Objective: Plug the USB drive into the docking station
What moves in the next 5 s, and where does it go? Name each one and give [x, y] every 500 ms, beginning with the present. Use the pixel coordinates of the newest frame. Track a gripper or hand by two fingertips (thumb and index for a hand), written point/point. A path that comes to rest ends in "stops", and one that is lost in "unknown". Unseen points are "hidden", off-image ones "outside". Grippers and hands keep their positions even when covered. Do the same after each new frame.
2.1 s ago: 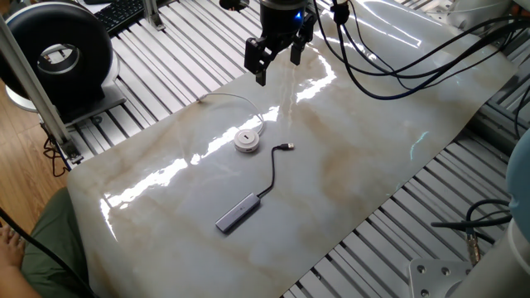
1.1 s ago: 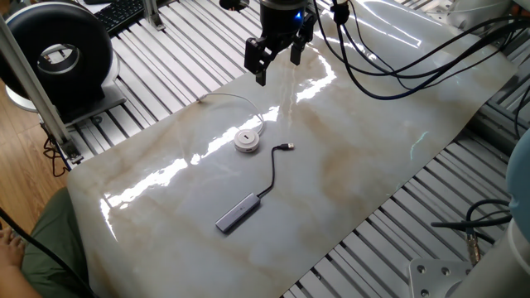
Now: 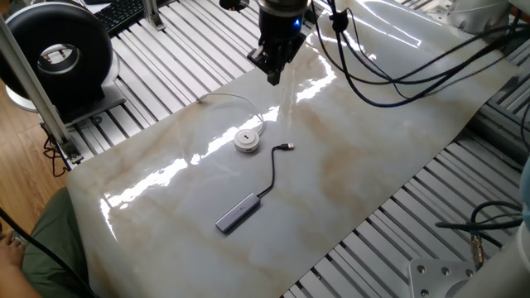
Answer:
grey USB adapter with black cable: [247, 203] [247, 203] [248, 203] [315, 198] [314, 193] [312, 190] [302, 181] [296, 176] [291, 172] [287, 171] [283, 169]
human hand: [2, 234]/[11, 231] [102, 223]/[115, 221] [228, 209]/[246, 209] [291, 197]/[315, 199] [279, 188]/[308, 192] [277, 186]/[305, 190] [275, 184]/[295, 181] [272, 183]/[290, 178] [269, 181]/[286, 177] stops
gripper: [272, 83]/[272, 83] [276, 103]/[277, 102] [281, 123]/[282, 123] [279, 128]/[280, 127] [283, 125]/[283, 125] [296, 133]/[296, 133] [306, 136]/[306, 136] [335, 135]/[335, 135] [343, 138]/[343, 138] [357, 145]/[358, 144] [361, 141]/[362, 141]

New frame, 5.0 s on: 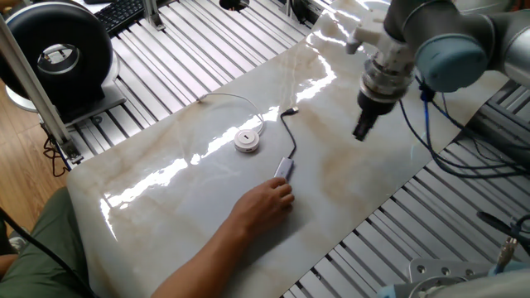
grey USB adapter with black cable: [283, 169] [282, 168] [280, 166] [275, 164] [266, 164] [257, 165] [256, 166] [264, 168] [294, 175] [303, 181] [314, 185]
human hand: [268, 182]/[285, 179] [269, 181]/[285, 179] [272, 180]/[287, 180] [290, 184]/[296, 186] [290, 185]/[294, 189] [281, 183]/[286, 189] [280, 183]/[286, 188] [289, 187]/[297, 191] [305, 191]/[320, 197] [312, 193]/[329, 198] [322, 195]/[339, 197]
gripper: [360, 141]/[360, 140] [321, 123]/[321, 123] [298, 125]/[299, 124] [305, 133]/[305, 133] [300, 131]/[300, 131] [297, 131]/[299, 130] [302, 132]/[305, 130] [302, 136]/[304, 133] [300, 138]/[306, 133] [302, 138]/[310, 130] [301, 136]/[310, 128]

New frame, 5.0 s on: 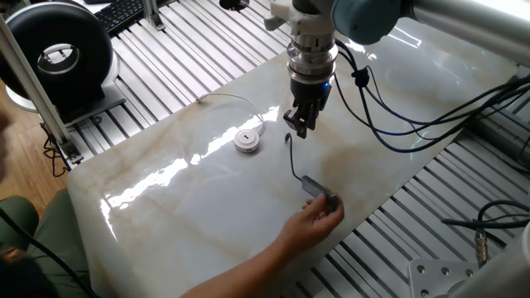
grey USB adapter with black cable: [314, 185] [326, 179] [336, 171] [332, 163] [331, 162] [330, 160] [330, 159] [324, 173] [300, 187] [293, 190] [301, 190]
human hand: [322, 195]/[339, 197] [338, 187]/[361, 185] [351, 178]/[376, 173] [349, 171]/[374, 165] [348, 170]/[373, 164] [347, 168]/[372, 163] [346, 167]/[371, 162] [338, 184]/[361, 189] [310, 201]/[322, 211] [279, 201]/[289, 206] [250, 194]/[264, 192]
gripper: [301, 137]/[310, 128] [297, 135]/[306, 126] [285, 136]/[296, 128] [278, 136]/[289, 130] [276, 136]/[286, 131] [275, 137]/[284, 133] [279, 135]/[280, 134] [281, 132]/[281, 131] [277, 126]/[277, 126] [280, 127]/[281, 127] [290, 129]/[291, 128]

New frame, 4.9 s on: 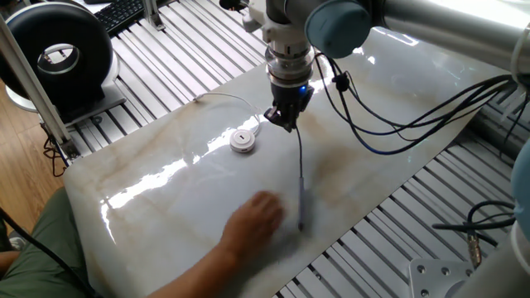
grey USB adapter with black cable: [301, 190] [304, 190] [296, 189] [292, 188] [287, 186] [284, 185] stops
human hand: [258, 196]/[273, 195] [214, 185]/[227, 180] [174, 166]/[184, 162] stops
gripper: [290, 129]/[290, 128] [287, 129]/[288, 128] [270, 129]/[271, 129] [256, 130]/[256, 129] [249, 132]/[249, 131] [244, 132]/[244, 132] [242, 131]/[242, 131] stops

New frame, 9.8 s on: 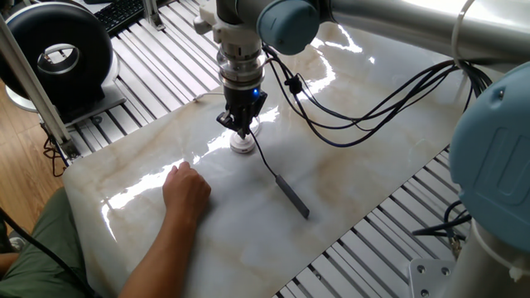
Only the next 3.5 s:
gripper: [243, 134]/[243, 134] [242, 134]/[242, 134] [241, 135]/[242, 135] [241, 135]/[241, 135] [236, 140]/[247, 132] [239, 137]/[252, 127] [258, 127]/[264, 122] [299, 107]/[299, 107]

